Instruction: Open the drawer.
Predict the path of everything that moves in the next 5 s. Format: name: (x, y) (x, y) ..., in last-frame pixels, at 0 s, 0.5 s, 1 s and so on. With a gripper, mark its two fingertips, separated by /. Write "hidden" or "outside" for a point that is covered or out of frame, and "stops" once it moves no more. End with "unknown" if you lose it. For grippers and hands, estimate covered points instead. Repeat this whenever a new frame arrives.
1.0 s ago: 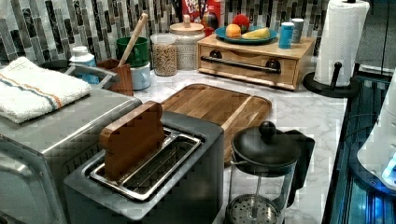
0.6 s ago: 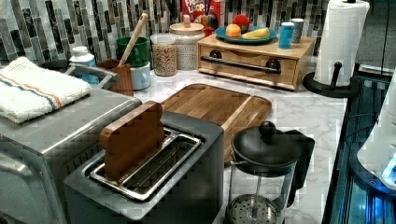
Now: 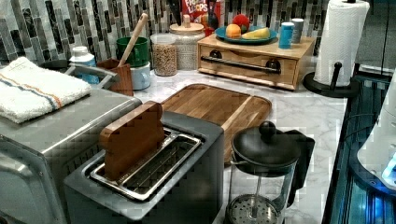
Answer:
robot gripper: (177, 22)/(192, 14) (192, 32)/(207, 23) (221, 41)/(236, 32) (222, 47)/(237, 36) (224, 52)/(238, 41) (226, 57)/(238, 46) (225, 63)/(237, 52) (225, 70)/(237, 60) (226, 79)/(237, 68) stops

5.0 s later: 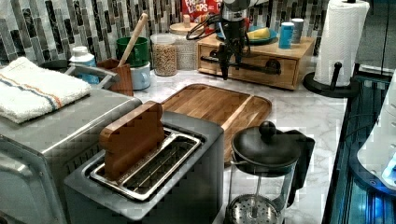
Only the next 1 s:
wooden drawer with black handle: (247, 66) (246, 67) (239, 71)
robot gripper: (225, 80)/(237, 69) (223, 79)/(239, 68) (209, 86)/(226, 75)

